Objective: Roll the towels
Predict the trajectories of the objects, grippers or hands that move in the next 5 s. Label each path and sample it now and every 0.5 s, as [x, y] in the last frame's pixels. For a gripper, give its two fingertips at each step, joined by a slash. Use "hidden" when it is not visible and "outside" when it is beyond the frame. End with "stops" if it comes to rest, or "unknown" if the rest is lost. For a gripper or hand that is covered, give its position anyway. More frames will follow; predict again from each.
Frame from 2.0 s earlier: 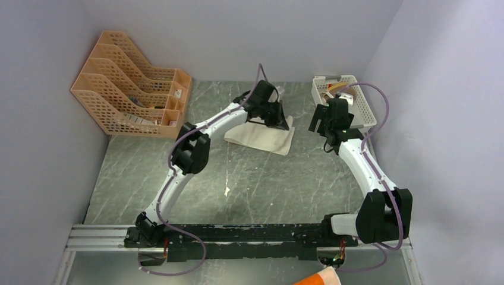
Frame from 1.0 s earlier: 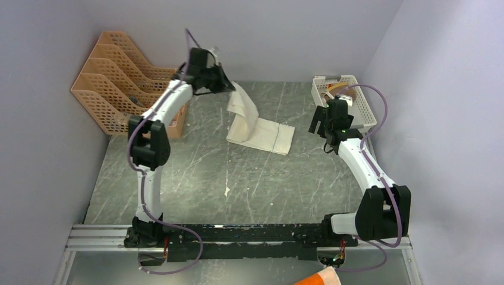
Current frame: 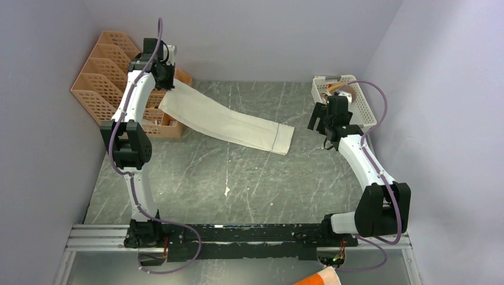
cream towel: [224, 121] [234, 126] [243, 129] [249, 131] [253, 132] [257, 133] stops
robot's left gripper: [171, 88]/[171, 88] [188, 93]/[188, 93] [231, 111]/[231, 111] [271, 122]/[272, 122] [283, 127]/[284, 127] [279, 134]/[290, 130] [226, 91]/[237, 87] [214, 123]/[223, 121] [227, 134]/[231, 133] [235, 151]/[236, 150] [255, 159]/[260, 148]
robot's right gripper: [313, 123]/[332, 129] [312, 124]/[330, 130] [312, 124]/[330, 130] [311, 128]/[329, 134] [310, 130]/[329, 136] [310, 130]/[329, 136] [293, 131]/[312, 134] [280, 140]/[294, 143] [284, 138]/[291, 140] [283, 123]/[283, 123] [260, 109]/[270, 103]

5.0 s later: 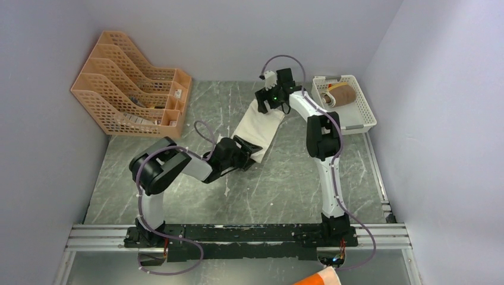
cream towel: [257, 130] [256, 131] [256, 131] [256, 131] [254, 132] [242, 149] stops
robot's left gripper: [254, 159]/[260, 146] [202, 130]/[213, 115] [186, 147]/[200, 136] [184, 147]/[197, 137] [190, 150]/[201, 141] [200, 152]/[211, 144] [209, 156]/[220, 149] [214, 159]/[225, 152] [219, 156]/[221, 154] [221, 160]/[221, 159] [218, 159]/[218, 159]
robot's right gripper: [259, 109]/[271, 102] [264, 99]/[283, 88] [234, 158]/[244, 144] [238, 157]/[241, 153] [236, 156]/[236, 156] [227, 166]/[227, 166] [233, 162]/[233, 162] [230, 162]/[230, 162] [228, 168]/[228, 168] [227, 173]/[235, 165] [226, 177]/[234, 167]

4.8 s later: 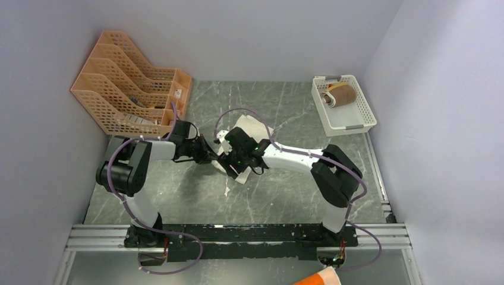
robot's left gripper: [219, 159]/[219, 159] [218, 160]/[218, 160] [206, 157]/[213, 150] [202, 159]/[209, 152] [209, 166]/[216, 160] [215, 166]/[222, 161] [216, 158]/[224, 155] [216, 158]/[224, 156] [219, 159]/[226, 157] [219, 161]/[225, 158] [216, 163]/[221, 160]
robot's right gripper: [228, 174]/[236, 165] [226, 177]/[232, 170] [226, 172]/[226, 172] [227, 174]/[227, 174] [229, 174]/[229, 174] [229, 174]/[229, 174] [227, 168]/[235, 165] [228, 171]/[237, 160] [224, 170]/[231, 161] [223, 172]/[228, 165] [229, 169]/[229, 169]

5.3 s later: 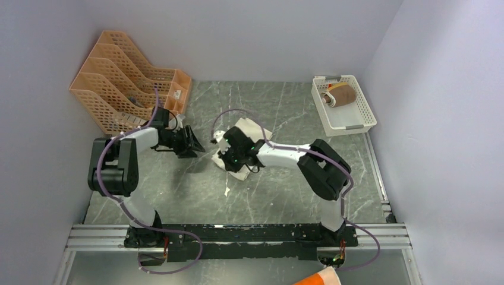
robot's left gripper: [196, 156]/[204, 150] [201, 156]/[208, 152] [215, 162]/[222, 158] [219, 160]/[225, 156] [219, 160]/[226, 156] [220, 160]/[226, 156] [216, 158]/[222, 154] [203, 144]/[210, 139] [217, 152]/[224, 148] [221, 148]/[227, 143] [221, 147]/[228, 143]
robot's right gripper: [227, 169]/[227, 169] [227, 165]/[227, 165] [229, 163]/[229, 163] [231, 157]/[237, 154] [227, 164]/[233, 155] [228, 169]/[233, 160] [233, 163]/[234, 161] [233, 153]/[234, 153] [234, 158]/[235, 158] [231, 156]/[238, 154] [229, 154]/[239, 144]

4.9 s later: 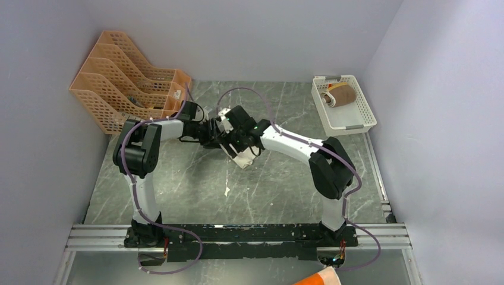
cream towel: [245, 143] [245, 142] [246, 138] [247, 135] [247, 136] [247, 136] [247, 136] [247, 135] [247, 133] stops
robot's left gripper: [221, 147]/[228, 143] [221, 147]/[228, 144] [218, 146]/[225, 141] [211, 131]/[218, 126] [225, 134]/[232, 129] [228, 134]/[236, 131] [227, 134]/[235, 132] [228, 134]/[236, 132] [221, 134]/[229, 130] [210, 122]/[219, 118] [227, 126]/[235, 122]
robot's right gripper: [230, 153]/[240, 143] [229, 162]/[238, 151] [233, 157]/[235, 154] [236, 137]/[237, 136] [234, 143]/[236, 143] [232, 139]/[240, 137] [224, 148]/[237, 137] [234, 144]/[240, 138] [234, 142]/[235, 141] [243, 129]/[244, 129] [242, 134]/[243, 134]

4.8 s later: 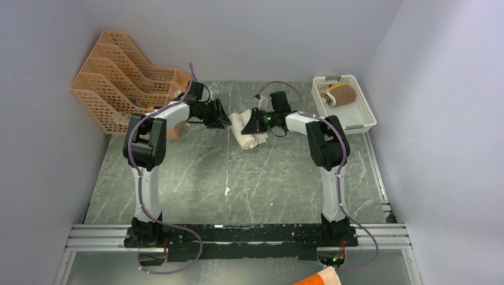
robot's left gripper: [223, 126]/[231, 123] [230, 126]/[237, 122] [230, 126]/[238, 122] [230, 126]/[238, 122] [222, 124]/[230, 119] [225, 113]/[233, 109] [241, 123]/[249, 119] [240, 123]/[248, 120] [239, 124]/[248, 120] [219, 119]/[232, 111] [239, 120]/[252, 113]
robot's right gripper: [242, 133]/[242, 133] [233, 136]/[247, 132] [228, 145]/[244, 132] [232, 139]/[248, 127] [239, 134]/[242, 132] [247, 129]/[250, 130] [239, 131]/[251, 131] [228, 136]/[245, 125] [240, 139]/[253, 131] [249, 132]/[253, 131] [250, 134]/[255, 136]

